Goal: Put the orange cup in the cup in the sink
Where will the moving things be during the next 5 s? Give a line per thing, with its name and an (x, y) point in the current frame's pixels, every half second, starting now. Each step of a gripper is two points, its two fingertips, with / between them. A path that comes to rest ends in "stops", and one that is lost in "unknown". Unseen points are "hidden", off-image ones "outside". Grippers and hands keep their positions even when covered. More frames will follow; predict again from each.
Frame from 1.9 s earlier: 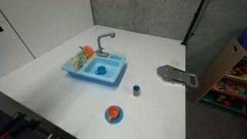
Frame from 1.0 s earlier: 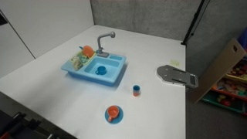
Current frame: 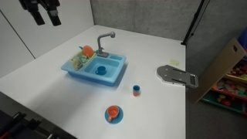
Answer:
gripper: (56, 26)/(42, 26) (81, 37)/(69, 33) (99, 56)/(88, 48) (107, 74)/(97, 63) (107, 93)/(98, 80) (108, 110)/(101, 95) (107, 112)/(101, 97) (111, 109)/(104, 95) (114, 114)/(106, 99) (117, 118)/(109, 103) (116, 121)/(109, 106)

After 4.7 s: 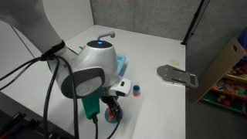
orange cup with handle: (113, 113) (113, 113) (113, 112) (113, 112) (112, 103) (110, 94) (107, 86) (106, 83) (106, 76) (104, 68) (101, 63)
gripper: (117, 120)/(109, 105) (115, 121)/(108, 107) (116, 119)/(109, 106) (116, 116)/(110, 107) (118, 111)/(113, 103) (115, 97)/(109, 91) (110, 89)/(105, 82) (110, 88)/(105, 82) (110, 78)/(105, 73) (108, 69)/(103, 64) (104, 65)/(99, 60)

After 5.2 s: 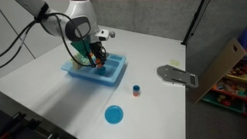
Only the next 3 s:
orange cup with handle: (100, 62) (101, 64) (101, 67) stops
gripper: (103, 64)/(98, 60) (104, 66)/(100, 62) (106, 67)/(100, 62) (106, 60)/(98, 54) (104, 53)/(95, 47) (94, 41)/(83, 36) (77, 28)/(64, 26)

